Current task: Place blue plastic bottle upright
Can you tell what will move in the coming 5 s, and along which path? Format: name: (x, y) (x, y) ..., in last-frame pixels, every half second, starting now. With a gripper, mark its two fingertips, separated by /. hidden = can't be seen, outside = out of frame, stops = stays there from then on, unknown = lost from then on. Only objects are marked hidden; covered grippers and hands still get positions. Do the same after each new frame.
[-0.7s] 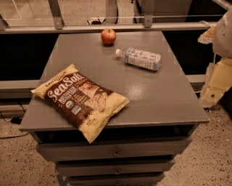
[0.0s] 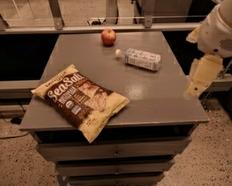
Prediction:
clear plastic bottle with blue label: (140, 59) (140, 59) (140, 59) (140, 59) (140, 59) (140, 59) (140, 59) (140, 58) (139, 53) (139, 46) (144, 36)
robot gripper with yellow fingers: (188, 97)/(188, 39) (164, 87)/(167, 38) (139, 76)/(146, 36) (121, 68)/(129, 35) (119, 68)/(127, 38) (119, 69)/(128, 41) (123, 66)/(130, 46) (127, 61)/(132, 48) (127, 54)/(132, 42) (126, 45)/(130, 34) (132, 33)/(137, 23)

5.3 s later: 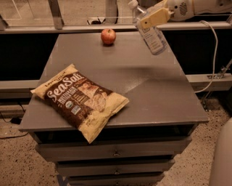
clear plastic bottle with blue label: (149, 29) (156, 26) (158, 25) (156, 26) (154, 27) (153, 33) (153, 39) (152, 43) (152, 47) (153, 48) (154, 49)
robot gripper with yellow fingers: (138, 25)/(144, 14) (149, 22)/(153, 11) (153, 21)/(156, 10) (152, 22)/(155, 11) (152, 23)/(155, 12) (150, 32)/(153, 20) (150, 38)/(153, 27) (149, 43)/(153, 31) (149, 46)/(154, 35) (150, 46)/(155, 36) (151, 54)/(162, 35)

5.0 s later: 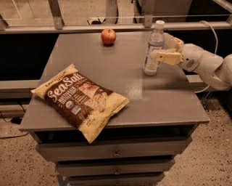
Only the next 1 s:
robot gripper with yellow fingers: (151, 54)/(162, 35) (164, 61)/(174, 35) (185, 61)/(191, 33)

